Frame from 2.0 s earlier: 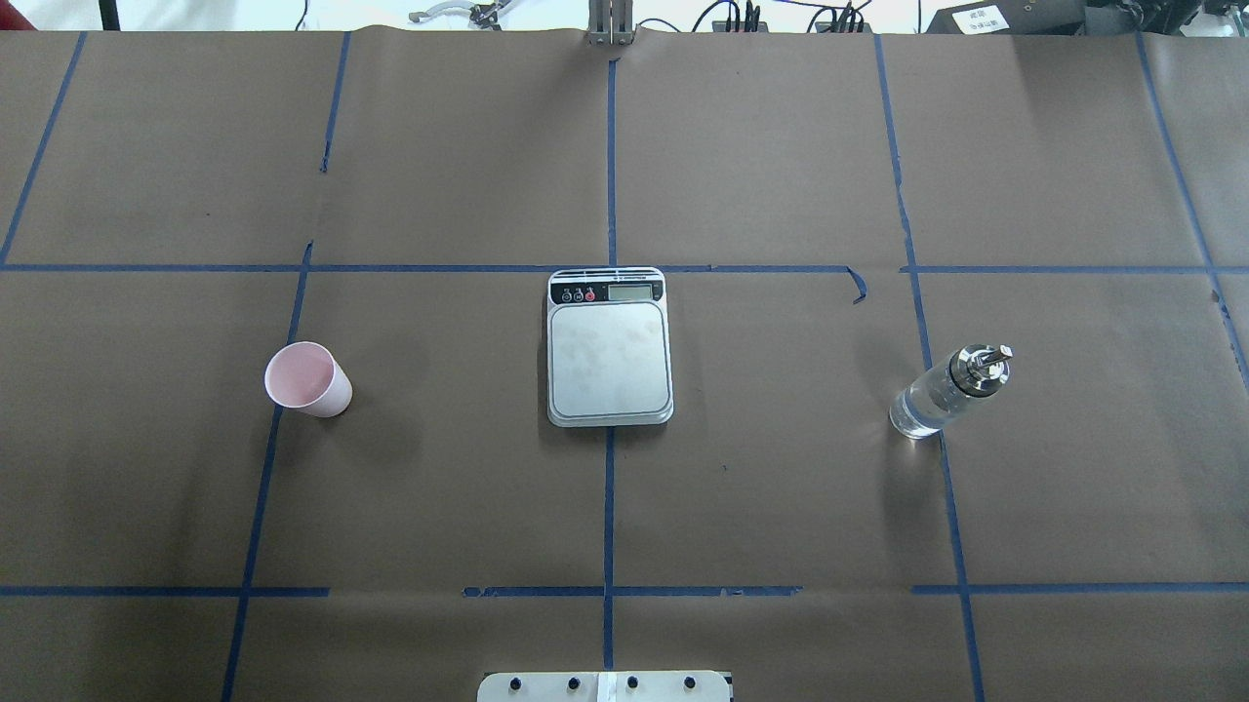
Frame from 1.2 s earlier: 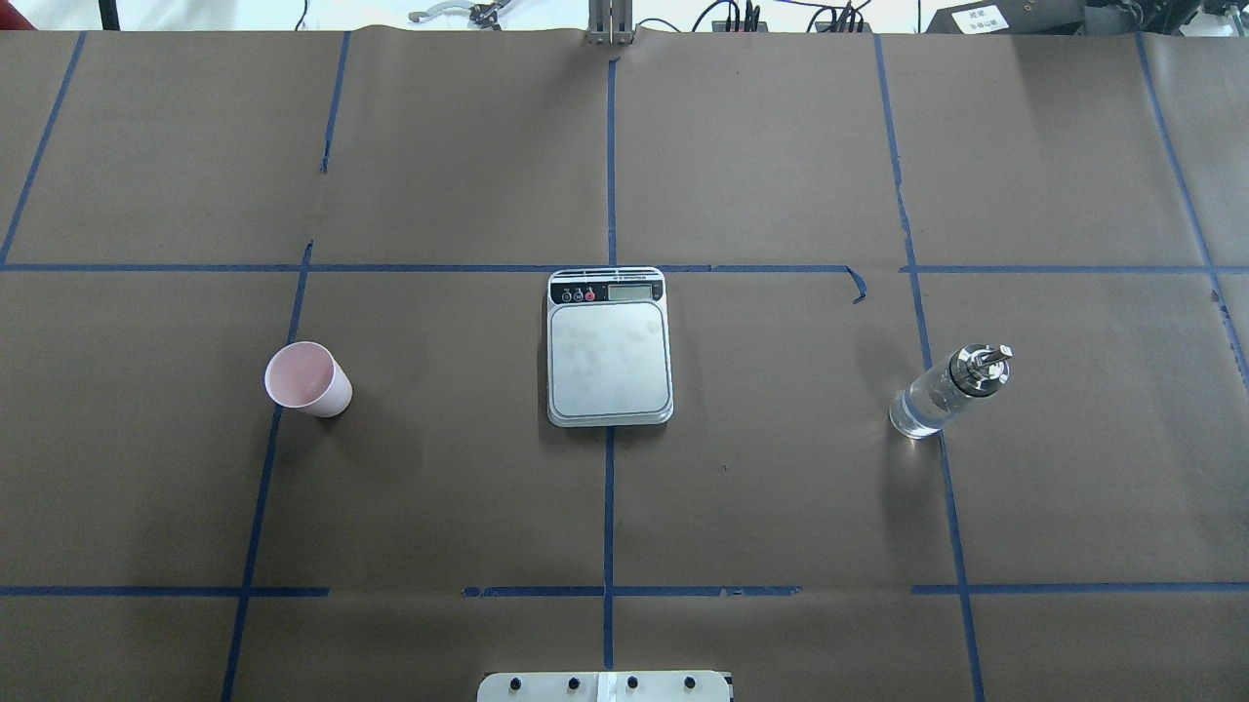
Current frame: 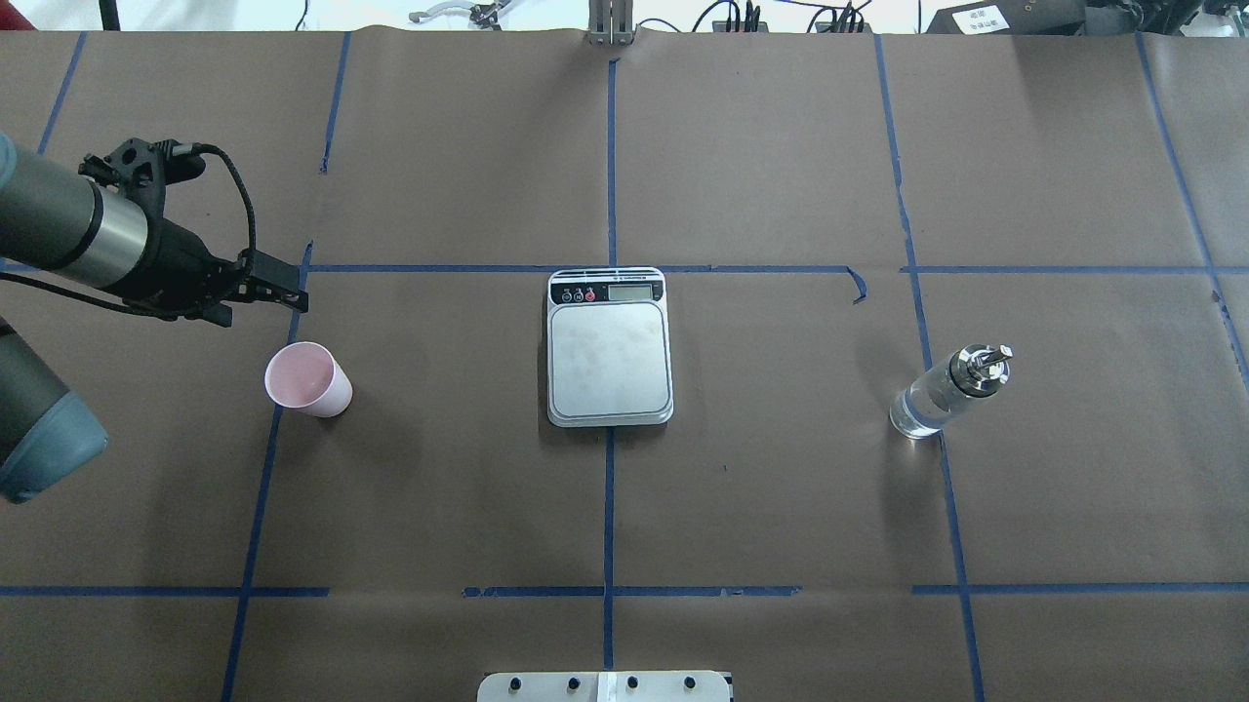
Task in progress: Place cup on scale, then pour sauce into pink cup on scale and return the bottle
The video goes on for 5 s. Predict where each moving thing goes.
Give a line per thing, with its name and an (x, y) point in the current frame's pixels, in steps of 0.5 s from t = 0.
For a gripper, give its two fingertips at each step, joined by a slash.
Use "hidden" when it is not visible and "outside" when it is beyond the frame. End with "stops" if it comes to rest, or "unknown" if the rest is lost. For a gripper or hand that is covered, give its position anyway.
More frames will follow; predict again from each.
pink cup: (308, 380) (308, 380) (308, 380) (308, 380) (329, 348) (353, 308) (457, 273) (578, 299) (621, 329) (611, 334) (609, 335)
robot's left gripper: (232, 310)/(302, 298) (219, 363)/(291, 350) (217, 380)/(290, 369) (235, 394)/(303, 386) (273, 395)/(287, 393) (271, 348)/(274, 347) (415, 286)/(418, 284) (556, 323)/(559, 321) (588, 344)/(590, 342) (577, 348)/(587, 343) (534, 301)/(603, 266)

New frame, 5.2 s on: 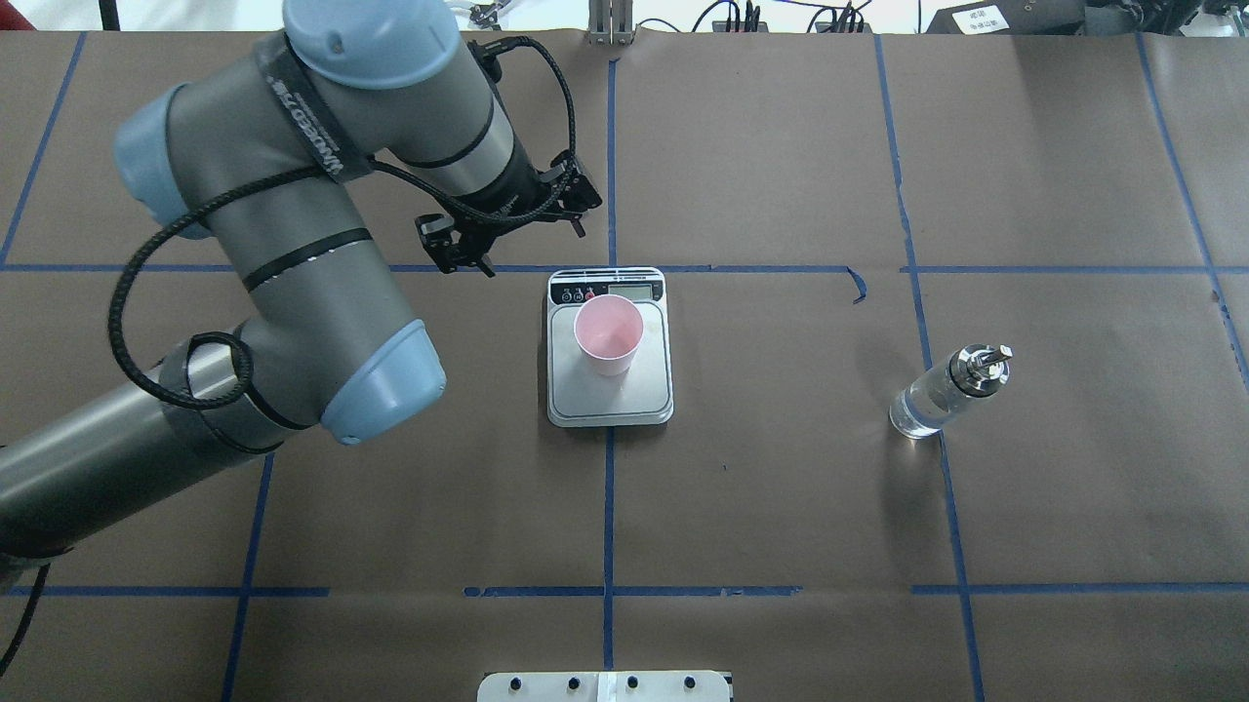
clear glass bottle with metal spout: (948, 392) (948, 392) (948, 392) (948, 392) (948, 392) (948, 392) (948, 392) (948, 392) (945, 386) (923, 356) (891, 328)
robot's left gripper: (491, 265)/(572, 230) (371, 192)/(458, 164) (299, 154)/(387, 133) (242, 158)/(331, 150) (156, 167)/(246, 177) (135, 157)/(225, 170) (137, 157)/(226, 169) (139, 156)/(229, 168) (141, 156)/(231, 167) (149, 156)/(240, 163) (149, 154)/(240, 160)
robot's right gripper: outside (1171, 320)/outside (1019, 406)/(1119, 429) (958, 432)/(1054, 436) (935, 424)/(1015, 423) (922, 422)/(999, 421) (905, 420)/(981, 420) (903, 398)/(979, 398) (891, 376)/(962, 377) (882, 356)/(936, 356) (844, 337)/(900, 330)

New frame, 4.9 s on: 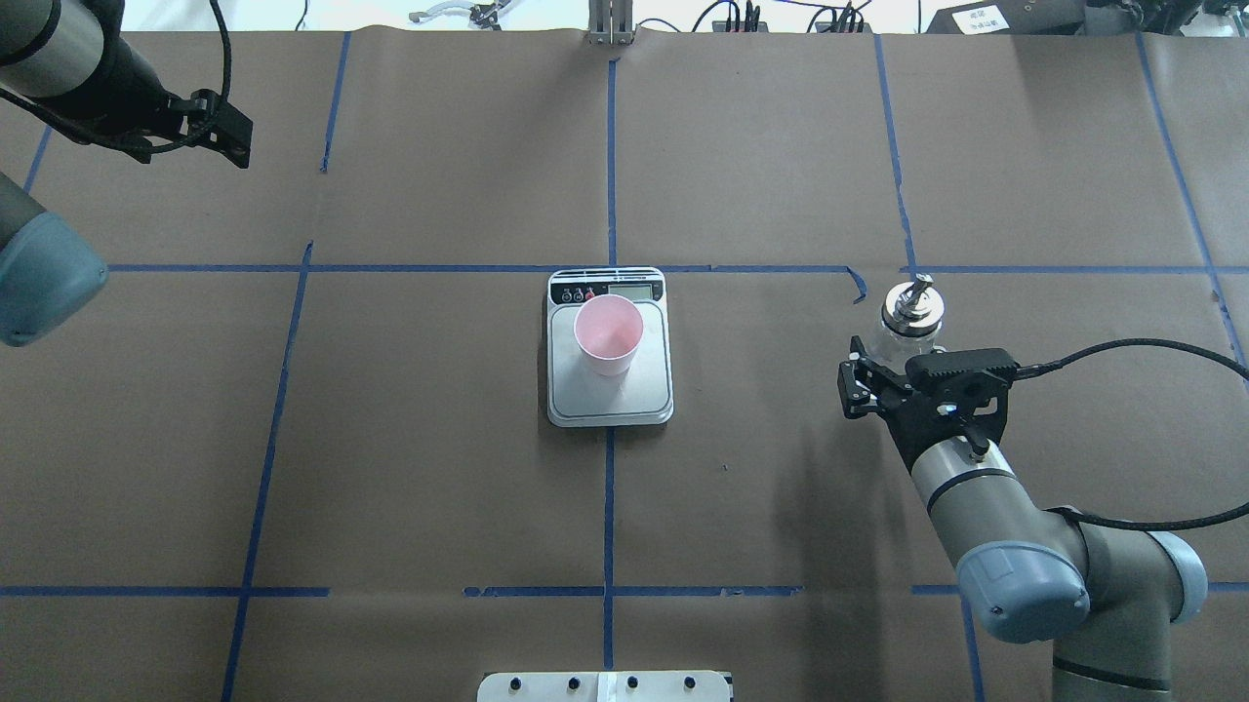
clear glass bottle with metal spout: (902, 331) (841, 313) (801, 289) (775, 278) (773, 277) (767, 262) (762, 239) (759, 225) (745, 250) (719, 292) (705, 303)
robot's left gripper: (150, 154)/(241, 160) (144, 156)/(234, 162) (96, 139)/(186, 158) outside/(54, 147) outside/(2, 150) outside outside outside stops
robot's right gripper: (855, 340)/(911, 334) (804, 322)/(862, 307) (784, 298)/(838, 269) (770, 282)/(811, 244) (783, 274)/(808, 234) (767, 262)/(776, 222) (775, 228)/(765, 187) (782, 216)/(765, 176) (759, 240)/(763, 199) (715, 293)/(756, 262) (681, 305)/(736, 282)

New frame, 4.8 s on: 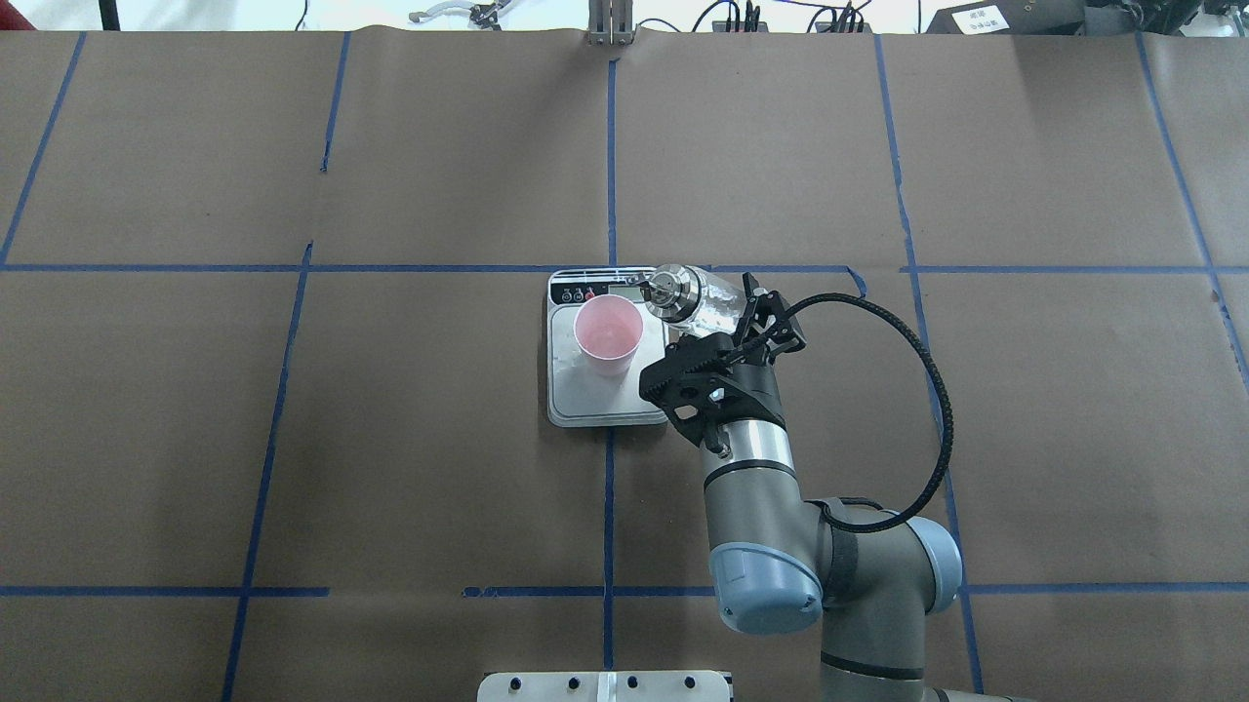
clear glass bottle with metal spout: (708, 306) (702, 299) (757, 293) (824, 286) (908, 283) (953, 290) (963, 296) (964, 298) (962, 302) (960, 307) (960, 315)
robot's right gripper: (695, 304)/(746, 277) (671, 299)/(728, 281) (691, 277)/(750, 268) (763, 273)/(818, 268) (867, 281)/(922, 280) (906, 283)/(958, 287) (918, 285)/(970, 290) (917, 286)/(969, 292) (920, 290)/(971, 296) (917, 294)/(970, 300) (903, 303)/(974, 310)

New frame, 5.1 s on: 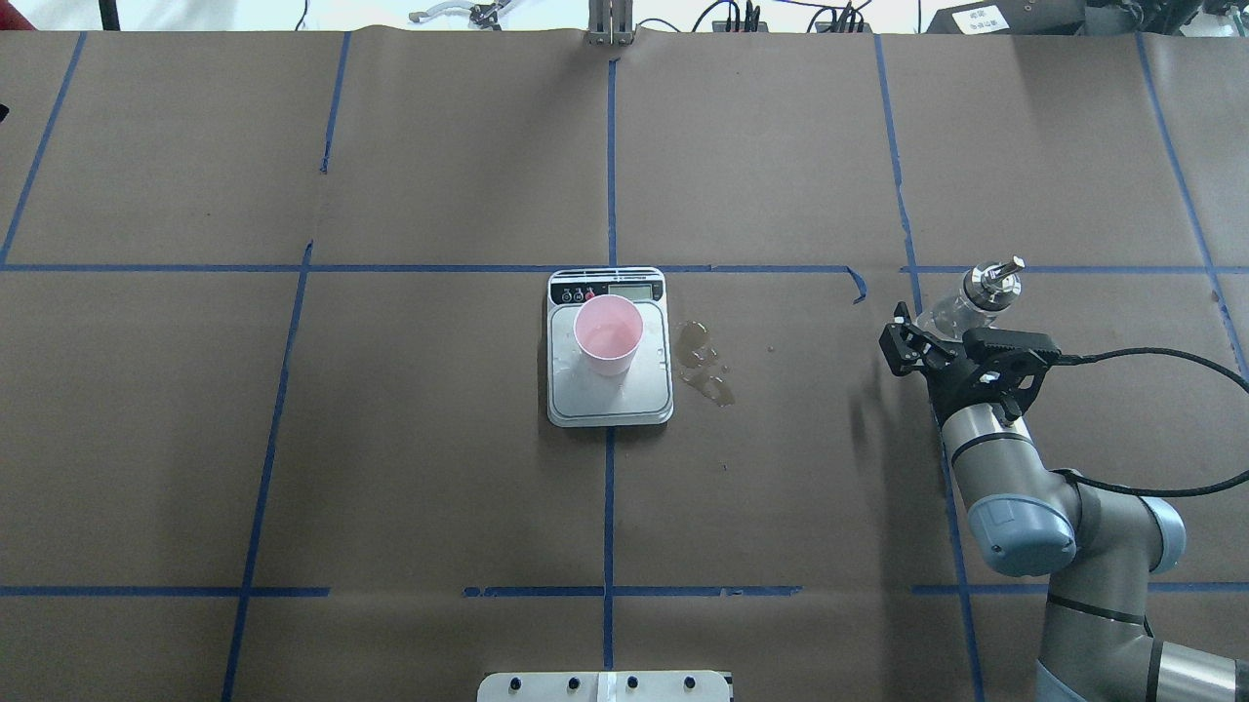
robot's right gripper: (902, 305)/(972, 312) (892, 318)/(961, 325) (914, 321)/(986, 327) (916, 332)/(997, 336) (942, 367)/(1031, 370) (1062, 335)/(1162, 328) (1223, 274)/outside outside outside outside outside

